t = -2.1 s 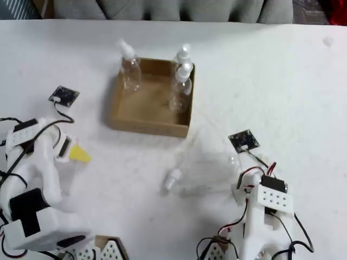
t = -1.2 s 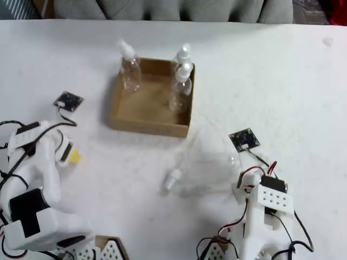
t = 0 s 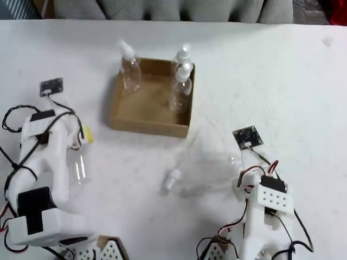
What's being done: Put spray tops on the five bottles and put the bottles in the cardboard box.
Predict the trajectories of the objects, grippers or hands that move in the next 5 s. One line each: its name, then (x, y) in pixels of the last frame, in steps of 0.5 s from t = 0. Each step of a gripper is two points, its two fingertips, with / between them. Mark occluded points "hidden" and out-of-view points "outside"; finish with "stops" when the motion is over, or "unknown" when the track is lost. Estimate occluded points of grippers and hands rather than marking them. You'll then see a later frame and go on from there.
clear plastic bottle: (77, 160) (84, 157) (97, 155) (96, 156) (90, 159) (87, 159) (86, 160) (85, 162) (83, 161) (79, 160) (77, 157)
left gripper: (65, 146)/(93, 141) (70, 142)/(102, 137) (74, 141)/(112, 139) (82, 141)/(115, 143) (82, 141)/(105, 145) (78, 141)/(102, 144) (79, 142)/(103, 148) (79, 143)/(104, 151) (77, 143)/(102, 151) (72, 142)/(97, 146) (67, 142)/(92, 141)
right gripper: (245, 186)/(257, 181) (245, 186)/(256, 181) (245, 186)/(256, 181) (245, 186)/(256, 181) (245, 186)/(256, 181) (245, 185)/(257, 180) (245, 185)/(257, 180) (244, 186)/(256, 181) (244, 185)/(256, 181) (244, 185)/(256, 180) (204, 194)/(207, 181)

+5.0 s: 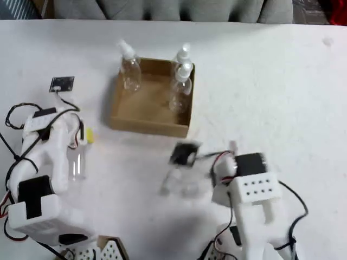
clear plastic bottle: (77, 157) (77, 157) (77, 157) (77, 157) (76, 154) (72, 138) (84, 129) (97, 121) (106, 122) (108, 125) (108, 125)
white spray top: (196, 188) (189, 194) (183, 187) (181, 181) (187, 172) hidden hidden (169, 55) (124, 44) (107, 45) (109, 50)
left gripper: (67, 142)/(92, 141) (67, 142)/(92, 141) (67, 142)/(93, 141) (67, 142)/(93, 141) (65, 139)/(91, 137) (59, 123)/(88, 122) (72, 111)/(103, 113) (84, 100)/(117, 103) (97, 99)/(128, 104) (101, 101)/(131, 106) (101, 101)/(131, 106)
right gripper: (204, 194)/(207, 181) (198, 202)/(196, 189) (192, 194)/(191, 181) (188, 187)/(187, 175) (194, 173)/(201, 162) (208, 143)/(220, 134) (183, 105)/(202, 92) (158, 66)/(184, 51) (104, 41)/(134, 28) (86, 42)/(115, 29) (88, 46)/(116, 33)

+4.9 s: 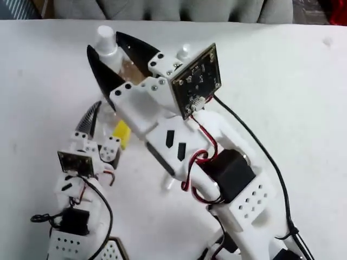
clear plastic bottle: (108, 125) (108, 125) (108, 125) (108, 125) (108, 125) (108, 125) (108, 125) (105, 123) (106, 111) (117, 94) (122, 89)
white spray top: (109, 49) (108, 54) (104, 65) (104, 80) (108, 89) (109, 93) (109, 94) (105, 93) (105, 77) (115, 61) (121, 56)
left gripper: (101, 101)/(131, 106) (101, 101)/(131, 106) (101, 101)/(131, 106) (101, 101)/(131, 106) (101, 101)/(131, 106) (101, 101)/(131, 106) (101, 101)/(131, 106) (96, 100)/(128, 103) (96, 88)/(128, 90) (106, 73)/(136, 75) (112, 68)/(140, 71)
right gripper: (88, 45)/(117, 32) (88, 51)/(114, 37) (87, 64)/(108, 51) (90, 80)/(109, 68) (93, 84)/(111, 74) (104, 86)/(117, 78) (129, 97)/(138, 93) (153, 131)/(160, 128) (168, 157)/(175, 154) (194, 165)/(200, 162) (200, 154)/(206, 152)

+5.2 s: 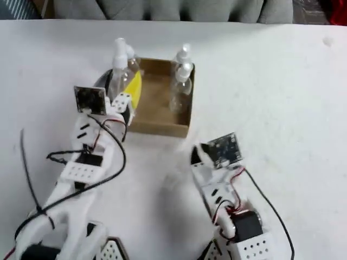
clear plastic bottle: (122, 89) (119, 102) (116, 107) (115, 106) (115, 104) (114, 102) (121, 94) (127, 86) (126, 86) stops
white spray top: (120, 57) (107, 63) (101, 66) (100, 67) (101, 70) (101, 72) (112, 64) (123, 55) (123, 57) (123, 59) (123, 61)
left gripper: (112, 69)/(139, 71) (102, 80)/(132, 76) (97, 83)/(129, 79) (96, 83)/(128, 78) (95, 81)/(129, 77) (95, 80)/(130, 76) (105, 71)/(136, 70) (115, 63)/(143, 63) (115, 65)/(142, 65) (115, 66)/(141, 66) (116, 68)/(141, 68)
right gripper: (194, 146)/(201, 144) (146, 152)/(152, 148) (115, 154)/(122, 149) (118, 152)/(125, 147) (140, 151)/(146, 147) (161, 150)/(167, 147) (185, 155)/(191, 153) (208, 161)/(214, 159) stops

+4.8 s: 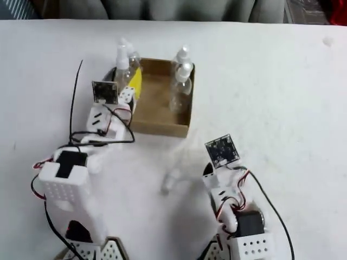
left gripper: (115, 67)/(140, 67) (117, 68)/(141, 68) (117, 68)/(141, 68) (116, 69)/(143, 70) (115, 72)/(150, 75) (115, 75)/(149, 77) (110, 91)/(146, 94) (105, 107)/(143, 111) (103, 126)/(141, 131) (103, 148)/(139, 152) (103, 152)/(139, 156)
right gripper: (209, 163)/(215, 161) (209, 163)/(215, 161) (209, 163)/(215, 161) (209, 163)/(215, 161) (209, 163)/(215, 161) (209, 163)/(215, 161) (210, 163)/(216, 161) (211, 163)/(217, 160) (211, 162)/(217, 160) (211, 169)/(217, 167) (217, 172)/(222, 170)

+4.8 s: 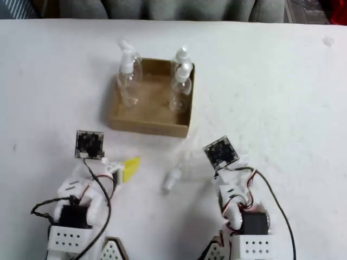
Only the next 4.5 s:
left gripper: (103, 152)/(139, 157) (103, 152)/(139, 156) (103, 152)/(107, 152) (104, 152)/(108, 153) stops
right gripper: (215, 172)/(221, 170) (220, 172)/(225, 170) (225, 172)/(230, 170) (238, 168)/(243, 167) (251, 164)/(256, 165) (252, 156)/(257, 159) (251, 145)/(255, 148) (252, 133)/(256, 137) (241, 138)/(254, 151) (228, 147)/(252, 171)

